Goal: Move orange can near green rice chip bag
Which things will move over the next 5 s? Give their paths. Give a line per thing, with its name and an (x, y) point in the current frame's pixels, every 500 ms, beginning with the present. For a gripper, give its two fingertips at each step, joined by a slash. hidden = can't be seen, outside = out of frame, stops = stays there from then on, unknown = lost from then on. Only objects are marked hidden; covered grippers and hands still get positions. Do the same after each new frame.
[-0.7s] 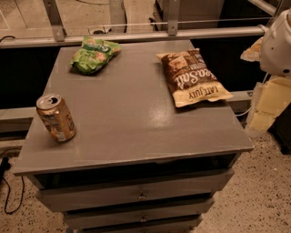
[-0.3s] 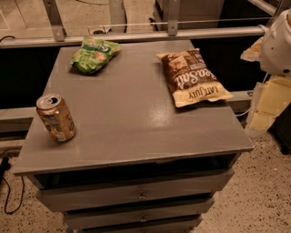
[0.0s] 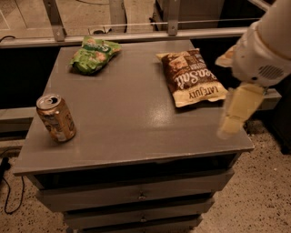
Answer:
orange can: (56, 118) (56, 118) (56, 118) (56, 118) (56, 118) (56, 118) (55, 117) (53, 118) (61, 111) (70, 103) (73, 101)
robot gripper: (223, 136)/(217, 62) (162, 137)/(159, 68) (136, 138)/(135, 71) (115, 137)/(120, 73) (76, 136)/(90, 79) (53, 138)/(71, 84) (33, 137)/(51, 92) (28, 133)/(44, 98) (38, 123)/(51, 92) (49, 112)/(62, 84) (53, 109)/(65, 81)

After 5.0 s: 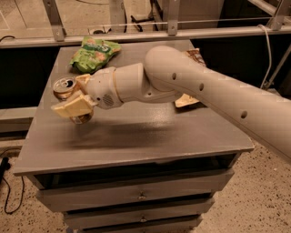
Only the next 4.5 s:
orange can: (73, 101) (88, 81) (103, 61) (105, 58) (107, 56) (107, 54) (105, 57) stops
robot gripper: (53, 109)/(65, 81) (71, 88)/(82, 63) (89, 67)/(98, 46) (91, 63)/(100, 43) (93, 58)/(102, 41) (93, 56)/(102, 40) (89, 59)/(104, 40) (95, 66)/(114, 40) (107, 68)/(125, 35) (116, 68)/(133, 31)

